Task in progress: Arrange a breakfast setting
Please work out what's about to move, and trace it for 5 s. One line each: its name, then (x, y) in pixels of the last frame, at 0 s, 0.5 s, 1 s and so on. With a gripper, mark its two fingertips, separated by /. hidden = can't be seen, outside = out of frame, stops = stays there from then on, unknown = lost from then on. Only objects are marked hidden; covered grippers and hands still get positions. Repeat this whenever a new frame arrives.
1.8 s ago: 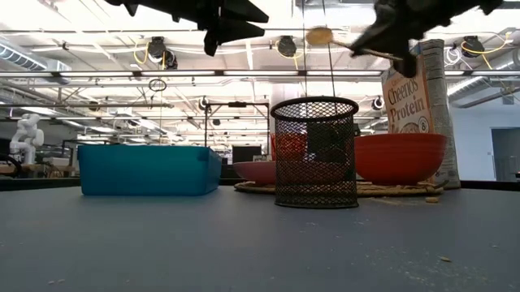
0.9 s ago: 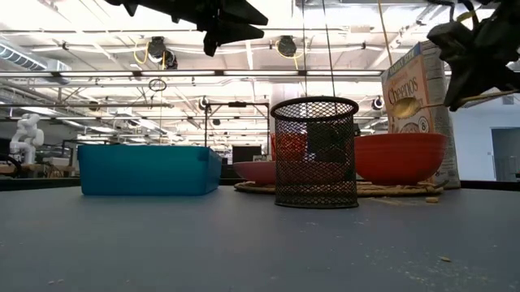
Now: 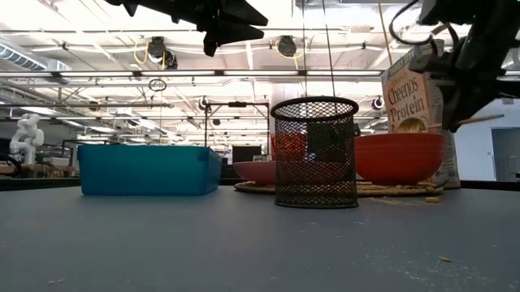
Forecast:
wooden spoon: (443, 125) (446, 161) (437, 175) (446, 187) (446, 187) (452, 188) stops
robot's right gripper: (448, 127)/(450, 128) (451, 163)/(453, 163) (443, 182)/(445, 183) (443, 188)/(449, 191) (442, 188)/(449, 191) (442, 182)/(449, 186) (446, 183)/(453, 186) (452, 179)/(460, 183) (456, 168)/(464, 172) (441, 123)/(445, 127) (437, 111)/(437, 111)

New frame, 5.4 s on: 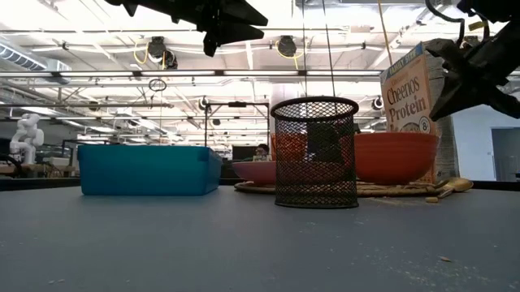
robot's right gripper: (433, 117)/(433, 117) (429, 113)/(438, 121) (423, 111)/(436, 122) (417, 98)/(426, 113) (444, 126)/(459, 136) (447, 148)/(465, 153) (446, 155)/(465, 157) (443, 157)/(463, 159) (452, 163)/(473, 167) (456, 173)/(478, 175) (455, 184)/(479, 186)

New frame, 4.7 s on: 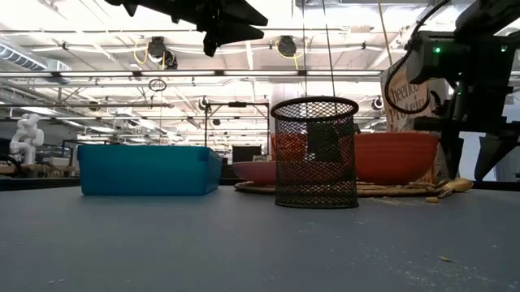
wooden spoon: (455, 187) (453, 187) (453, 187) (456, 188) (460, 188) (466, 188) (478, 189) (483, 191) stops
robot's right gripper: (456, 176)/(479, 178) (450, 189)/(473, 193) (445, 182)/(466, 187) (448, 186)/(471, 190) (458, 189)/(482, 192) (464, 188)/(488, 191) (480, 191)/(491, 192) (486, 193)/(489, 193) (483, 193)/(486, 193) (484, 193)/(488, 193) (479, 193)/(493, 194)

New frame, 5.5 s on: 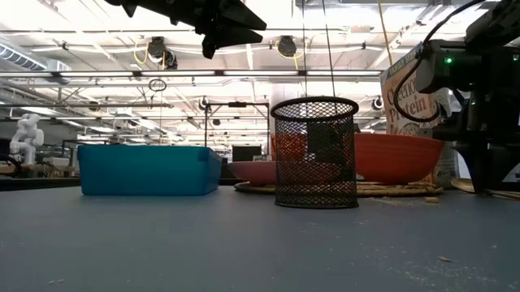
wooden spoon: (483, 191) (473, 185) (463, 180) (452, 175) (445, 173) (447, 181) (449, 186) stops
robot's left gripper: (262, 39)/(265, 28) (262, 39)/(265, 28) (262, 39)/(265, 28) (262, 39)/(265, 28) (262, 39)/(265, 28) (262, 39)/(265, 28) (262, 39)/(265, 28) (262, 39)/(265, 28) (210, 19)/(209, 9) (149, 20)/(145, 10) (128, 41)/(122, 32)
robot's right gripper: (485, 193)/(490, 194) (486, 193)/(487, 193) (470, 182)/(470, 182) (437, 168)/(437, 168) (425, 166)/(426, 166) (422, 164)/(426, 165) (419, 163)/(428, 166) (417, 145)/(422, 147) (416, 123)/(416, 124) (407, 87)/(407, 87) (413, 55)/(412, 55)

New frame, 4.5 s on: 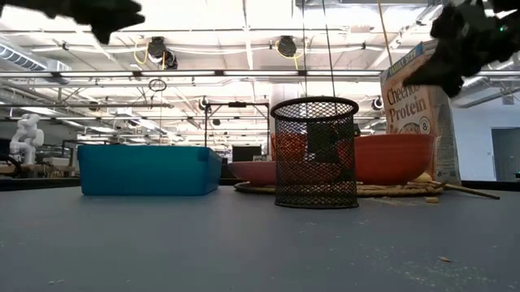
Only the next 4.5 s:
robot's left gripper: (149, 20)/(145, 10) (128, 41)/(122, 32) (133, 61)/(128, 53) (136, 64)/(132, 57) stops
robot's right gripper: (407, 87)/(407, 87) (413, 55)/(412, 55) (416, 54)/(416, 54) (400, 75)/(400, 75) (397, 86)/(397, 86) (397, 91)/(397, 91) stops

